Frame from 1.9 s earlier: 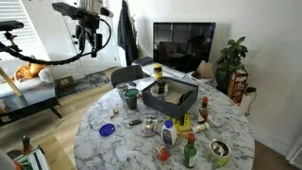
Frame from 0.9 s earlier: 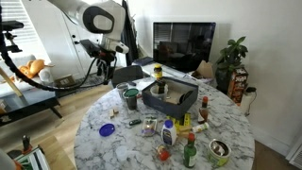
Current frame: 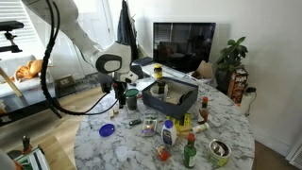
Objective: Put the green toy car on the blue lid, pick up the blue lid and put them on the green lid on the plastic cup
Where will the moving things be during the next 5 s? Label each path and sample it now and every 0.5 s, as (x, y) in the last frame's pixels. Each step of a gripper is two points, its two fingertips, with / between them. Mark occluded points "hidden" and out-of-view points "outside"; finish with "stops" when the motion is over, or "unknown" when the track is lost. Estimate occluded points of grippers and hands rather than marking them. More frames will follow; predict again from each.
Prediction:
green toy car: (135, 122) (135, 122) (135, 122) (135, 122) (134, 122) (130, 117) (117, 119) (103, 123) stops
gripper: (121, 108)/(117, 99) (123, 110)/(119, 101) (128, 120)/(125, 110) (133, 125)/(130, 115) (134, 124)/(132, 119) (130, 119)/(129, 116) (110, 117)/(110, 114) (101, 125)/(100, 121) (100, 127)/(100, 123) stops

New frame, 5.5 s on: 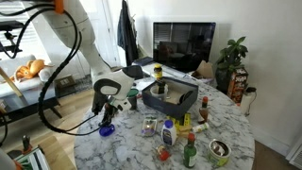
green toy car: (104, 125) (104, 126) (105, 128) (105, 129) (104, 129) (104, 129) (105, 129) (106, 130) (113, 130) (115, 129) (116, 129)
blue lid: (107, 130) (107, 130) (107, 130) (107, 130) (107, 130) (107, 130) (107, 130) (108, 132) (114, 131) (116, 130) (116, 130)
gripper: (103, 127)/(103, 123) (102, 129)/(102, 124) (106, 131)/(106, 119) (112, 133)/(110, 122) (113, 134)/(111, 123) (115, 138)/(112, 127) (116, 140)/(112, 130) (116, 139)/(113, 132) (115, 138)/(115, 136) stops

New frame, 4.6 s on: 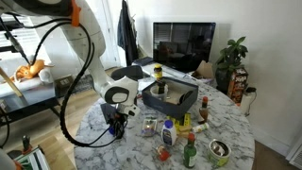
gripper: (115, 138)/(115, 138) (115, 138)/(115, 138) (116, 136)/(116, 136) (117, 138)/(114, 133) (117, 139)/(112, 130) (117, 139)/(114, 132) (117, 136)/(117, 135) (117, 136)/(117, 135) (119, 134)/(119, 134) (120, 133)/(119, 133) (119, 132)/(119, 131)

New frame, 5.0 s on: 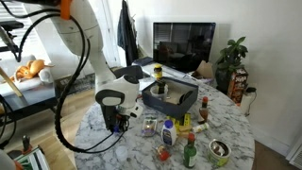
green toy car: (119, 126) (118, 120) (116, 111) (116, 104) (118, 101) (122, 92) (125, 88) (127, 88) (129, 89) stops
blue lid: (118, 127) (117, 122) (115, 112) (116, 105) (118, 102) (122, 93) (125, 89) (127, 89) (129, 90) stops
gripper: (119, 132)/(119, 131) (117, 129)/(117, 129) (115, 118)/(115, 118) (116, 111)/(116, 111) (119, 108)/(118, 108) (122, 97)/(122, 97) (125, 93)/(125, 92) (128, 93)/(128, 92) (131, 94)/(131, 94) stops

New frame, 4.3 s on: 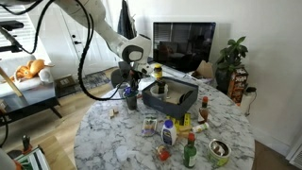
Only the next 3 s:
gripper: (132, 94)/(132, 93) (132, 94)/(132, 94) (132, 95)/(132, 95) (134, 96)/(132, 93) (137, 94)/(134, 86) (132, 84)/(128, 76) (124, 80)/(119, 71)

